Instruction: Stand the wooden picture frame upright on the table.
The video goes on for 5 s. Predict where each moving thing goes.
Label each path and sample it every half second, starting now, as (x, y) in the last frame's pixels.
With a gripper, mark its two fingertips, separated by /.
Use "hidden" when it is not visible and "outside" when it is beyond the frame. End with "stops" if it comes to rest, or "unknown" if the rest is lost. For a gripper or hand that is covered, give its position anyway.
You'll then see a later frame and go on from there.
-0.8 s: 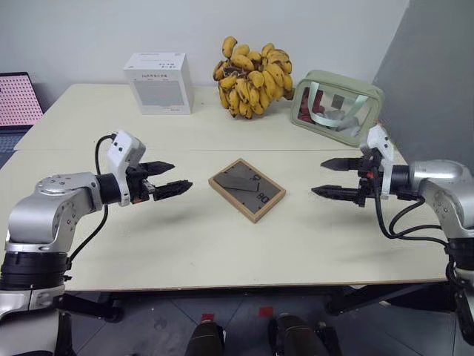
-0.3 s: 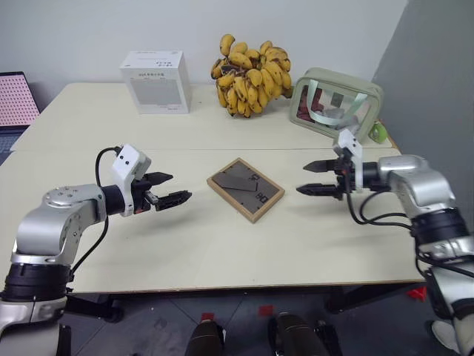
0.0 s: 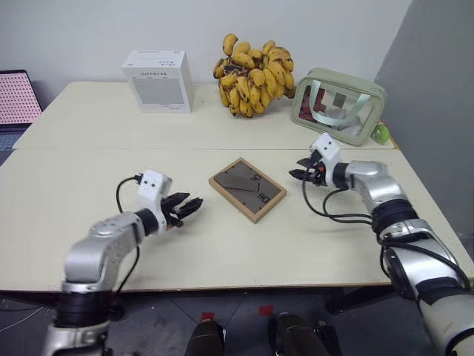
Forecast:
wooden picture frame: (247, 190) (245, 191) (236, 200) (235, 200) (229, 203) (228, 203) (228, 198) (228, 191) (230, 185) (229, 196) (240, 199)
left gripper: (190, 194)/(203, 200) (219, 197)/(220, 200) (204, 208)/(206, 211) (215, 211)/(213, 215) (230, 211)/(226, 220) (235, 216)/(232, 222) (232, 218)/(229, 222) (232, 214)/(230, 218) (232, 211)/(230, 216) (226, 219)/(224, 222) (236, 221)/(233, 225)
right gripper: (297, 162)/(289, 172) (269, 178)/(271, 187) (268, 200)/(267, 202) (262, 197)/(261, 199) (252, 196)/(252, 200) (258, 182)/(257, 185) (257, 157)/(251, 165) (240, 163)/(229, 182) (234, 171)/(219, 201) (307, 154)/(298, 190) (271, 168)/(275, 192)

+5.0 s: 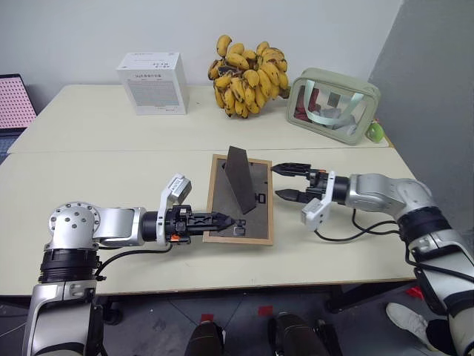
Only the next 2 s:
wooden picture frame: (240, 199) (244, 201) (248, 200) (235, 172) (230, 158)
left gripper: (236, 221)/(233, 225) (239, 223)/(236, 227) (233, 207)/(227, 216) (201, 184)/(215, 198) (181, 173)/(207, 191)
right gripper: (271, 168)/(275, 192) (259, 175)/(264, 186) (264, 177)/(266, 182) (248, 176)/(246, 180) (238, 178)/(234, 181)

